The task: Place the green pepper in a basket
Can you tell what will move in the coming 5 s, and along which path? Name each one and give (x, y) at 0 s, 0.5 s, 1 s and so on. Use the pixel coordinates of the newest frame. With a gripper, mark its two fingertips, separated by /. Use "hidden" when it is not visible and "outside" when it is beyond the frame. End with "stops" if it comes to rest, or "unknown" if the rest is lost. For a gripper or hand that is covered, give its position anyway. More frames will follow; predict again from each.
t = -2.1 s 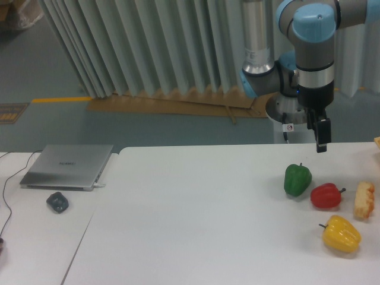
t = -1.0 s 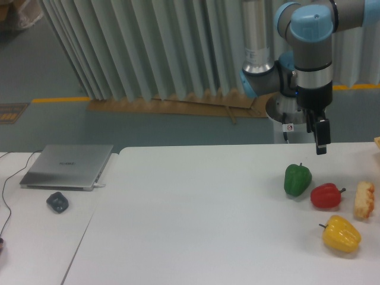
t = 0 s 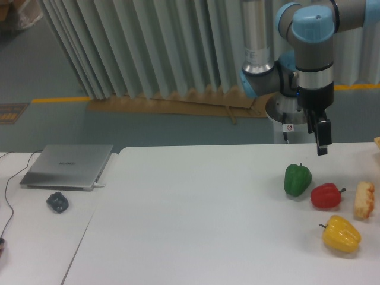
gripper: (321, 152)/(312, 133) (322, 151)/(313, 133) (323, 147)/(313, 129) (321, 149)/(312, 132) (323, 149)/(313, 132) (319, 151)/(310, 133) (300, 162)/(296, 142) (298, 165)/(301, 145) (303, 165)/(306, 145) (285, 171)/(302, 155) (301, 169)/(286, 150)

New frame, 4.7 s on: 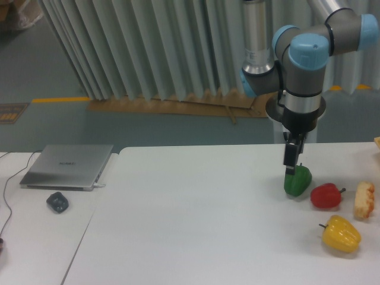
gripper: (289, 172)/(299, 154) (303, 165)/(279, 149) (322, 161)/(300, 149) (295, 171)/(269, 160) (302, 179)/(275, 167) (302, 179)/(276, 166) (310, 179)/(284, 166) (313, 182)/(287, 168) (304, 184)/(280, 169) stops

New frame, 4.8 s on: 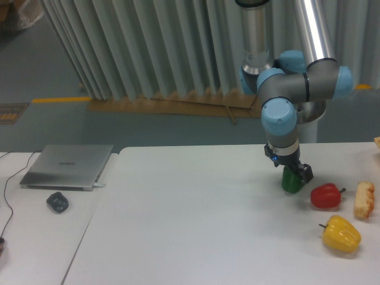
green bell pepper: (294, 178) (293, 178) (293, 177) (292, 176) (292, 176) (292, 176) (292, 176) (292, 175) (293, 176) (298, 174) (317, 173)
gripper: (301, 184)/(278, 169) (300, 182)/(278, 167) (297, 182)/(275, 166) (301, 182)/(279, 166) (301, 182)/(279, 166) (300, 183)/(279, 167) (299, 184)/(278, 168) (297, 185)/(279, 170) (294, 183)/(284, 175) (298, 181)/(288, 173) (318, 180)/(307, 170)

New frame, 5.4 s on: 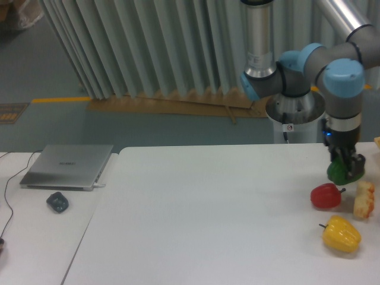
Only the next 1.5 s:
green bell pepper: (345, 170) (378, 164) hidden hidden
gripper: (348, 175)/(338, 165) outside/(376, 158) outside outside

